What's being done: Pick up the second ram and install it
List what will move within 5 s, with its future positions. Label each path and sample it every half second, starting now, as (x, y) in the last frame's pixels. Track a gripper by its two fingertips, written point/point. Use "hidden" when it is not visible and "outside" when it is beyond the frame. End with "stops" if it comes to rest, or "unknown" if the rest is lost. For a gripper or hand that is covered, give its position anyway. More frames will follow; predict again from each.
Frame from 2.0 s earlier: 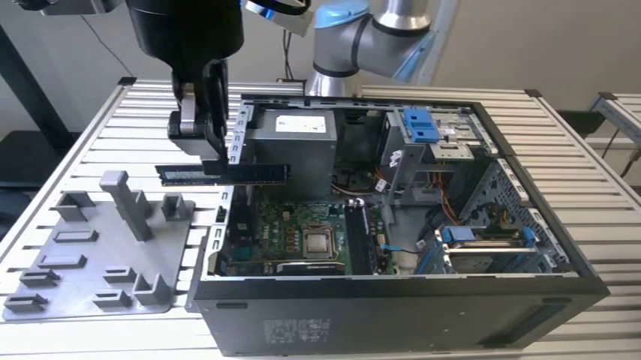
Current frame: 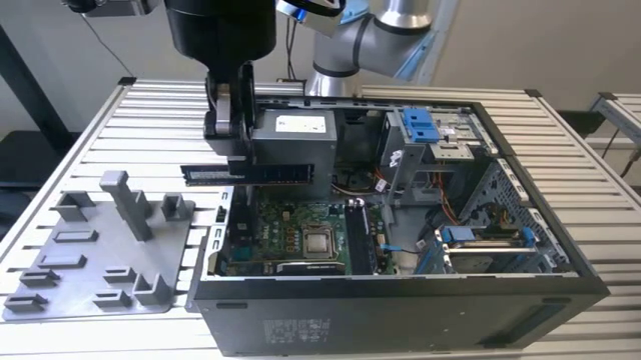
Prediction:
RAM stick: (247, 175) (255, 175) (262, 175) (268, 175) (275, 175) (282, 175) (289, 174) (296, 174) (308, 174) (319, 174) (331, 174)
gripper: (242, 168)/(242, 170) (249, 168)/(249, 170) (257, 168)/(257, 170) (263, 168)/(263, 170) (270, 168)/(270, 170) (278, 168)/(278, 170) (285, 168)/(285, 170) (293, 168)/(293, 170) (304, 168)/(305, 170) (316, 168)/(316, 170) (325, 168)/(325, 170)

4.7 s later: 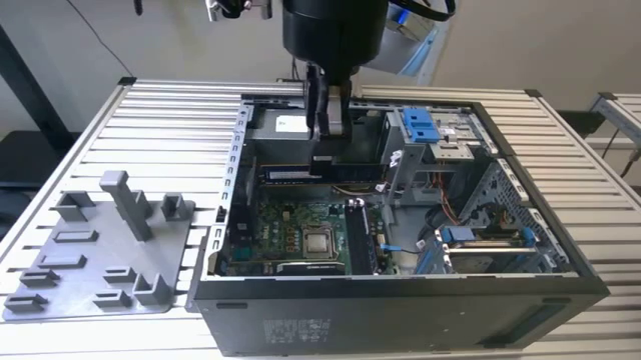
RAM stick: (324, 174) (336, 174) (353, 174) (372, 174) (386, 174) (400, 174) (402, 172) (400, 168) (397, 161) (395, 155) (393, 148)
gripper: (320, 168)/(320, 170) (330, 168)/(331, 170) (348, 168)/(348, 170) (367, 168)/(367, 170) (384, 168)/(385, 170) (397, 168)/(398, 170) (398, 168)/(399, 170) (396, 162)/(397, 164) (393, 155)/(394, 156) (391, 148)/(392, 149) (389, 141)/(390, 143)

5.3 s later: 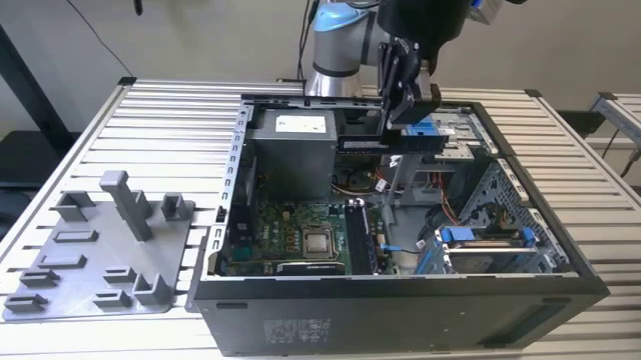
RAM stick: (392, 144) (391, 139) (390, 134) stops
gripper: (388, 138)/(389, 140) (386, 133)/(387, 135) (385, 128)/(385, 130) stops

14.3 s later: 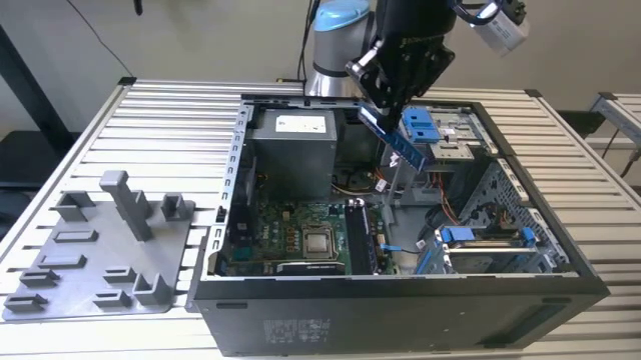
RAM stick: (391, 136) (390, 136) (389, 137) (389, 137) (388, 137) (388, 137) (387, 138) (387, 138) (387, 141) (389, 145) (391, 149)

